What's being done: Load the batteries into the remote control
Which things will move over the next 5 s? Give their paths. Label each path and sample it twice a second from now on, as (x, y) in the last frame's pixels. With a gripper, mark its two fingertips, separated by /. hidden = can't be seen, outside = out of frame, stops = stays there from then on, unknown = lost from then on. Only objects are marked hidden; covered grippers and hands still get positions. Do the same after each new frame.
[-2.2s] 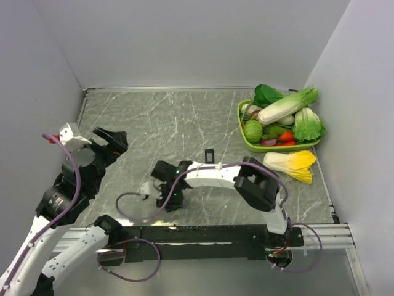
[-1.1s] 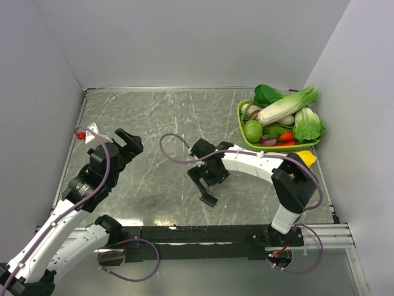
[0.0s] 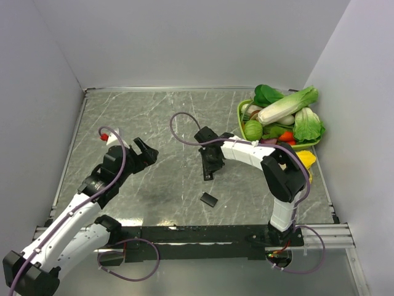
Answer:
black remote control: (207, 165) (206, 165) (206, 165) (206, 165) (204, 166) (197, 168) (188, 166) (183, 168) (181, 168) (175, 166) (166, 164)
robot's left gripper: (139, 160)/(156, 151) (144, 165)/(159, 156) (143, 165)/(158, 155) (142, 165)/(157, 156) (150, 163)/(163, 154) (166, 165)/(176, 156) (177, 166)/(185, 157) (183, 162)/(187, 157) (183, 159)/(184, 158) (178, 158)/(179, 157) (164, 154)/(165, 153)
robot's right gripper: (208, 172)/(212, 171) (205, 174)/(216, 171) (201, 172)/(217, 169) (199, 173)/(213, 171) (203, 173)/(211, 171) (197, 176)/(204, 172) (189, 175)/(195, 171) (185, 178)/(191, 173) (183, 177)/(190, 172) (196, 189)/(212, 178) (210, 206)/(222, 196)

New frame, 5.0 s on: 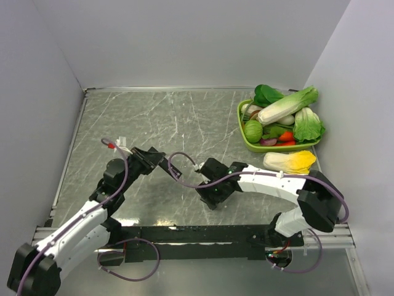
black remote control: (166, 163) (158, 166) (156, 168) (157, 168) (158, 170) (160, 173) stops
robot's left gripper: (163, 154)/(164, 153) (154, 158)/(155, 157) (153, 159)/(155, 158) (154, 159)/(155, 158) (154, 161)/(155, 160) (157, 164)/(158, 163) (161, 165)/(162, 164) (163, 161)/(163, 160) stops
robot's right gripper: (210, 207)/(222, 197) (210, 210)/(220, 199) (210, 210)/(218, 200) (208, 210)/(216, 201) (208, 209)/(214, 202) (207, 207)/(213, 200) (191, 186)/(198, 179) (185, 188)/(191, 180) (182, 189)/(188, 181) stops

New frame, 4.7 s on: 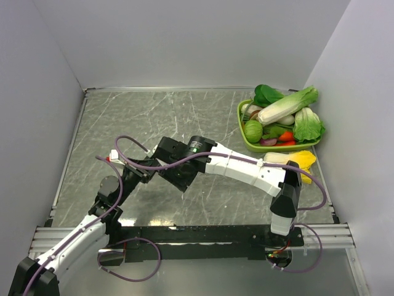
black remote control: (162, 171) (162, 171) (162, 171) (162, 171) (162, 171) (162, 171) (162, 171) (165, 167) (171, 162) stops
robot's left gripper: (161, 160)/(162, 158) (161, 159)/(161, 158) (163, 160)/(163, 159) (163, 160)/(163, 158) (162, 159)/(163, 158) (162, 159)/(162, 158) (163, 159)/(163, 158) (164, 156)/(164, 155) (170, 150)/(170, 149) (173, 152)/(174, 151) (174, 152)/(175, 151)
robot's right gripper: (181, 189)/(187, 180) (181, 189)/(186, 180) (182, 187)/(187, 178) (182, 187)/(187, 179) (181, 188)/(187, 178) (180, 188)/(186, 177) (177, 187)/(186, 172) (187, 174)/(196, 160) (195, 188)/(194, 166) (190, 189)/(185, 170) (188, 187)/(183, 173)

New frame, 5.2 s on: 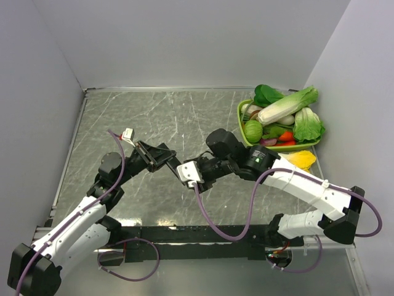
black remote control: (174, 163) (174, 163) (173, 161) (172, 159) (172, 157) (171, 153) (159, 162) (161, 168) stops
black battery cover: (180, 172) (180, 172) (180, 171) hidden hidden (178, 162) hidden hidden hidden hidden hidden
robot's left gripper: (175, 153)/(175, 151) (175, 153)/(175, 152) (174, 152)/(175, 150) (174, 150)/(174, 149) (174, 149)/(174, 148) (171, 143)/(173, 142) (158, 153)/(160, 152) (156, 161)/(166, 163) (164, 156)/(184, 158) (113, 145)/(130, 131) (67, 155)/(83, 139)
robot's right gripper: (188, 187)/(183, 173) (186, 185)/(182, 174) (185, 182)/(182, 173) (184, 179)/(181, 171) (183, 177)/(180, 169) (185, 173)/(185, 151) (213, 157)/(232, 145) (236, 157)/(258, 151) (257, 158)/(282, 156) (272, 159)/(296, 161) (277, 157)/(301, 159)

